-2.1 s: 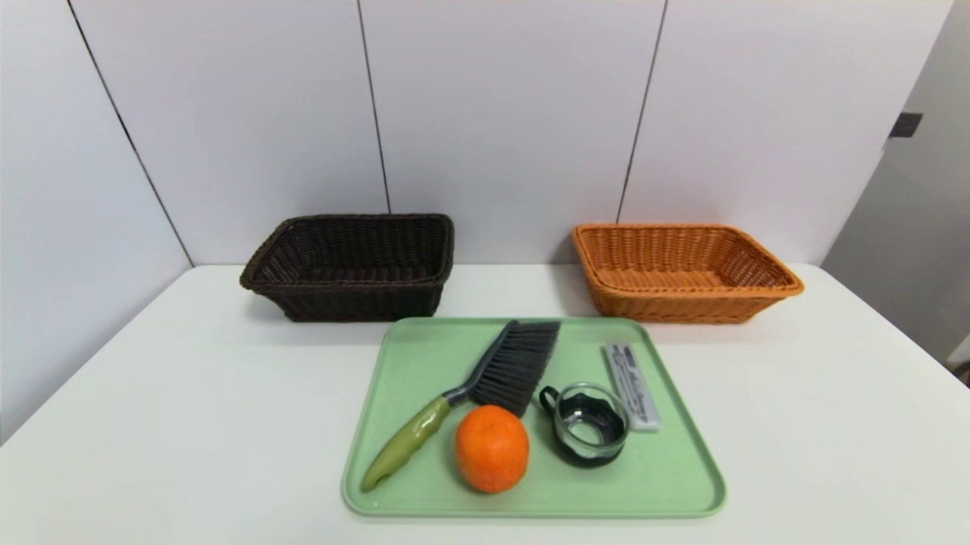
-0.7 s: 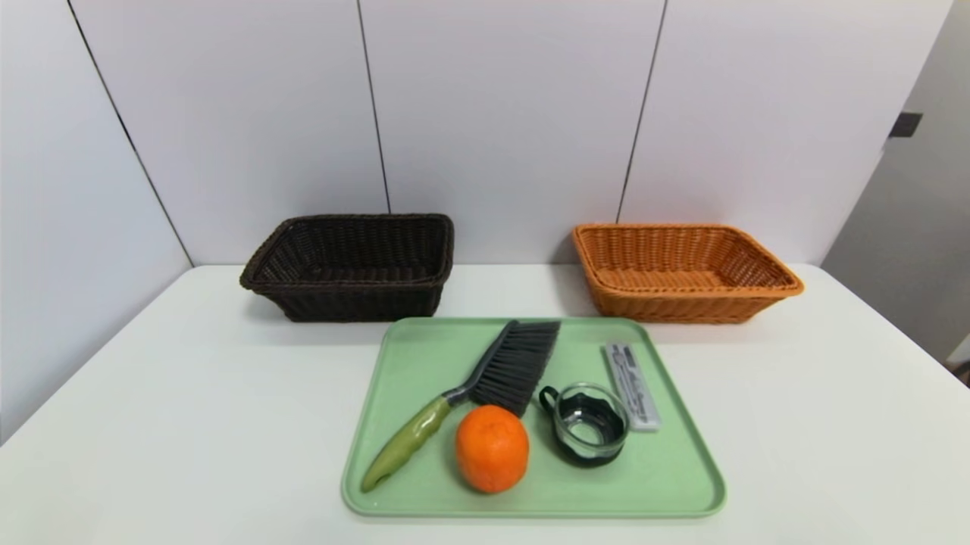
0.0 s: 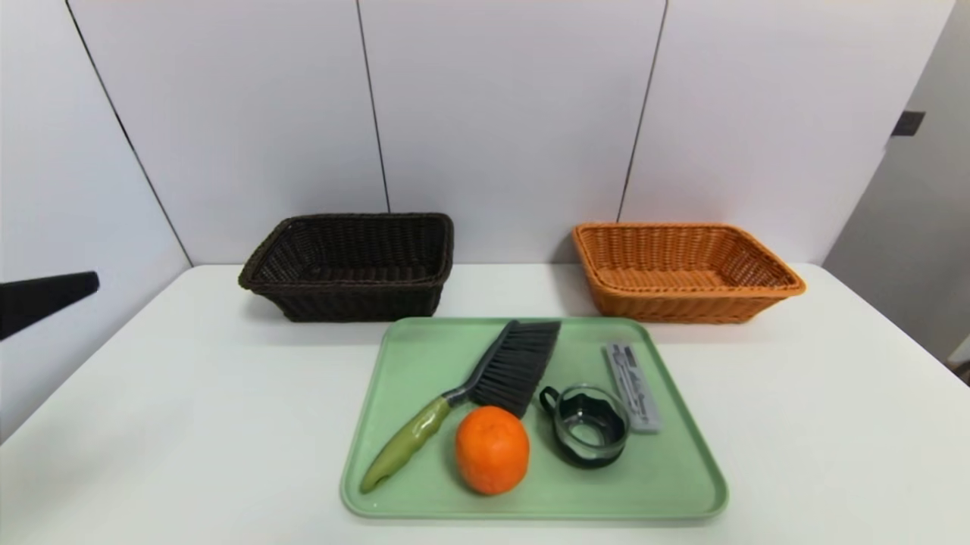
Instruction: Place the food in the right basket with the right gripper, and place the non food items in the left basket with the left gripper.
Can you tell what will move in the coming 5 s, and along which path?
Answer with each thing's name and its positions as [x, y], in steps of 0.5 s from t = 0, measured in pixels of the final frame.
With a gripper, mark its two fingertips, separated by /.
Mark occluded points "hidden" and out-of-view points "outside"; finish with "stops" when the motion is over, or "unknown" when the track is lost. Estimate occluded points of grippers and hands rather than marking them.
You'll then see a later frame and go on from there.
robot's left gripper: outside/[91, 275] [70, 321]/[166, 336] [103, 346]/[194, 366] [107, 353]/[198, 374] [111, 366]/[200, 389] [113, 372]/[202, 396] [118, 373]/[207, 396] [127, 373]/[215, 398] [131, 376]/[217, 401] stops
robot's right gripper: outside [631, 197]/[740, 197] [546, 316]/[653, 313] [499, 355]/[605, 353] [466, 397]/[574, 391] [449, 432]/[555, 420] [446, 452]/[546, 437] [445, 456]/[541, 443] [449, 454]/[540, 443] [449, 454]/[538, 444] [459, 449]/[521, 442]

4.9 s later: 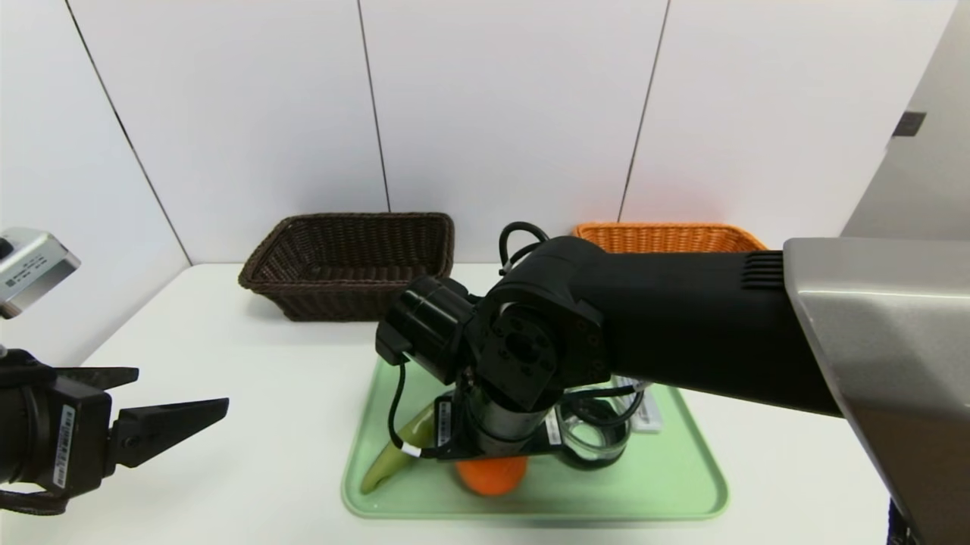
orange fruit: [493, 448] [491, 450] [499, 412] [590, 240] [675, 201] [685, 233] [676, 249] [668, 264] [665, 266] stops
robot's left gripper: [138, 376]/[224, 401] [139, 377]/[225, 402] [139, 381]/[225, 406] [141, 389]/[226, 416] [147, 392]/[232, 421] [150, 390]/[234, 420] [151, 390]/[235, 420] [152, 392]/[236, 421] [173, 367]/[254, 394] [172, 347]/[255, 369] [233, 317]/[313, 342]
robot's right gripper: [457, 449]/[522, 442] [458, 450]/[518, 443] [458, 407]/[523, 400] [553, 219]/[608, 227] [654, 185]/[698, 202] [663, 224]/[702, 239] [655, 246]/[692, 260] [651, 257]/[688, 270] [647, 257]/[696, 271] [651, 224]/[707, 238] [682, 154]/[753, 169]

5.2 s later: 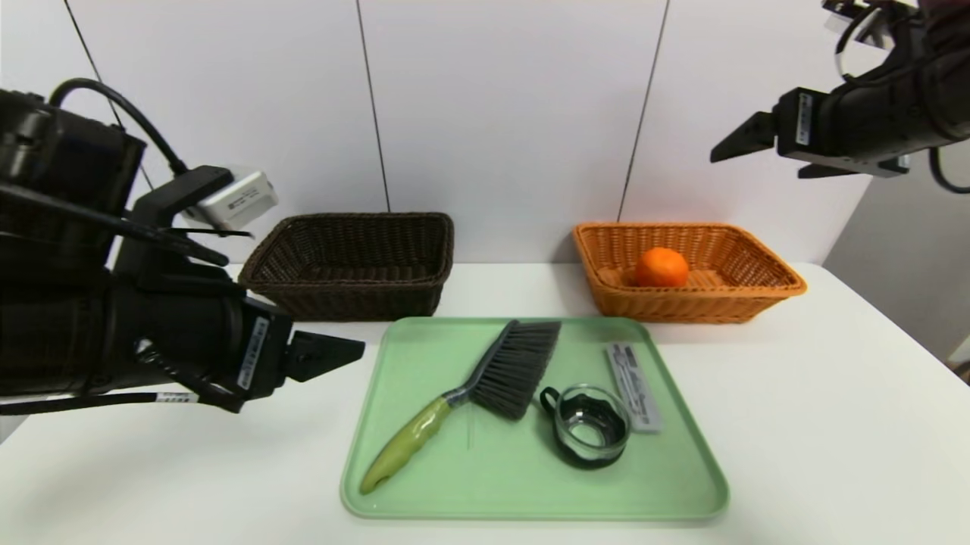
robot's left gripper: [276, 316]/[354, 346] [404, 314]/[498, 338] [487, 348]/[588, 366] [495, 399]/[596, 414] [505, 398]/[600, 411] [503, 403]/[593, 419] [503, 411]/[591, 427] [508, 414]/[595, 429] [506, 419]/[592, 433] [524, 421]/[571, 429] [545, 424]/[550, 424]
robot's right gripper: [715, 157]/[795, 171] [815, 217]/[914, 231] [866, 304]/outside [891, 337]/outside [914, 362]/outside [933, 372]/outside [950, 387]/outside [965, 404]/outside outside stops

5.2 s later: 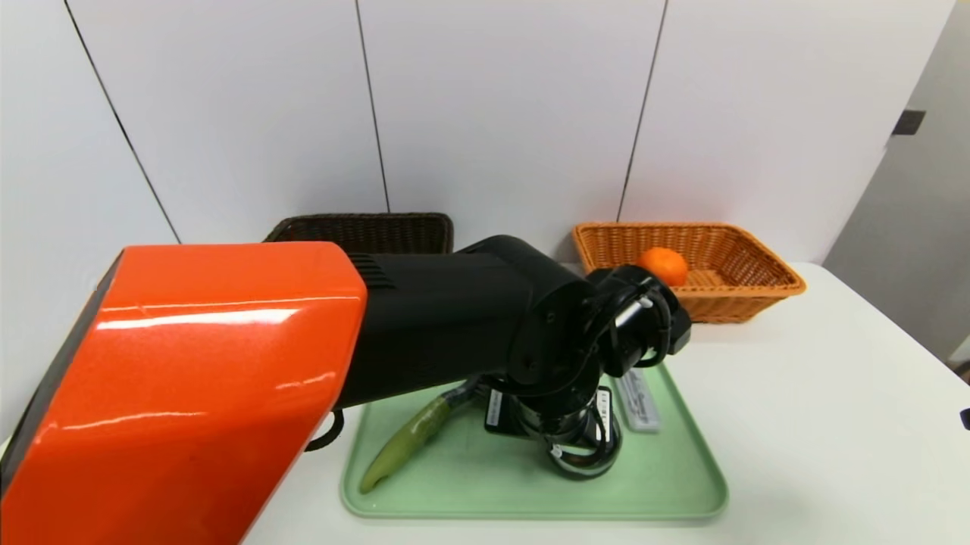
glass cup with black handle: [580, 436] [529, 343] [478, 250] [407, 219] [348, 211] [334, 240] [336, 256] [347, 266] [349, 268] [349, 268] hidden
robot's left gripper: [545, 423]/[550, 424] [552, 394]/[558, 394] [471, 273]/[477, 272] [350, 189]/[355, 187] [322, 218]/[326, 217] [311, 244]/[314, 243] [316, 259]/[319, 258] [313, 264]/[328, 261] [295, 247]/[339, 239] [287, 171]/[350, 171] [348, 197]/[416, 200]

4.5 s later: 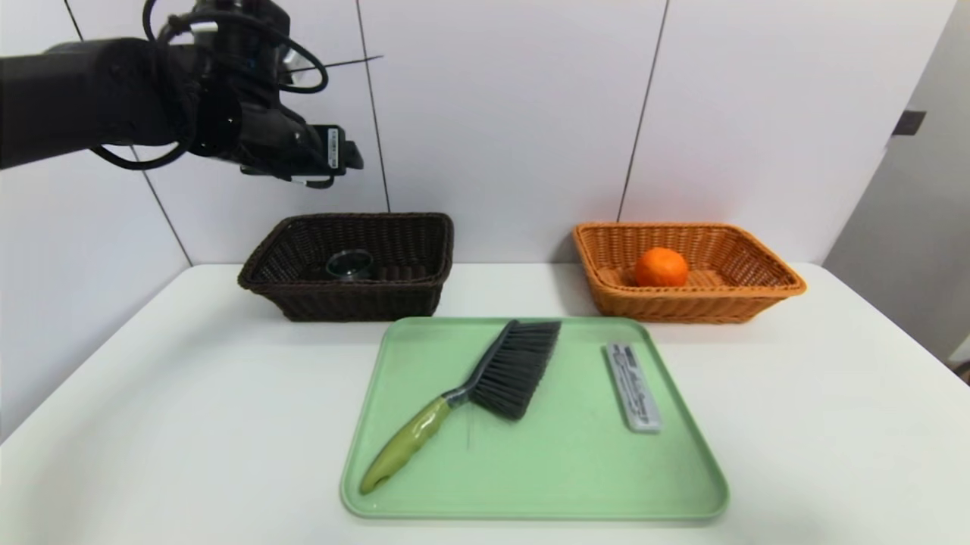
robot's left gripper: [291, 168]/[354, 168] [351, 205]/[419, 209] [379, 327]/[450, 364] [390, 389]/[454, 450] [407, 402]/[467, 463] [408, 412]/[467, 471] [412, 405]/[474, 456] [412, 410]/[475, 459] [424, 400]/[496, 434] [408, 418]/[479, 456] [401, 421]/[471, 463]

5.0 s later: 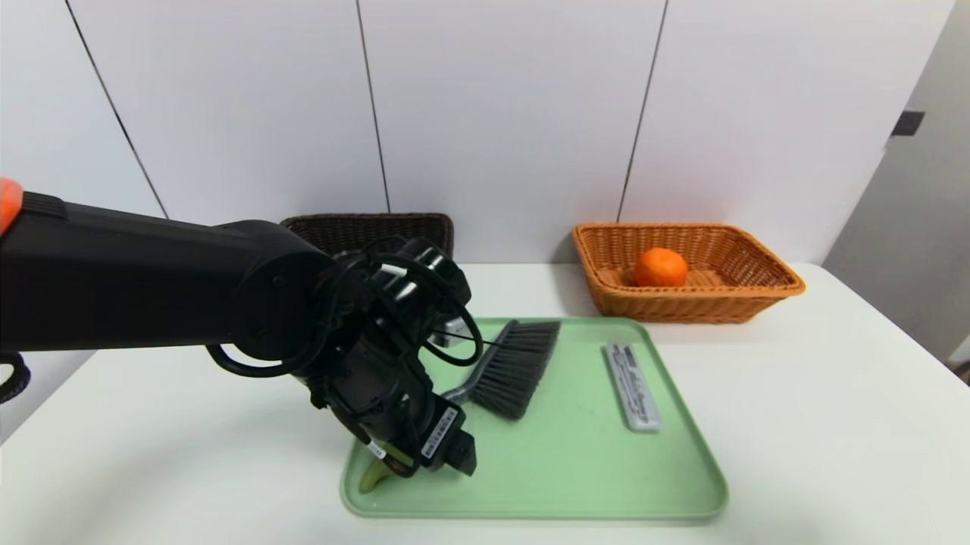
robot's left gripper: [401, 421]/[471, 463] [397, 420]/[465, 463] [390, 415]/[456, 460] [390, 421]/[455, 467] [390, 423]/[455, 469] [391, 424]/[455, 470] [394, 426]/[451, 468] [416, 439]/[432, 450] [416, 440]/[431, 450] [412, 428]/[428, 439] [409, 419]/[425, 430]

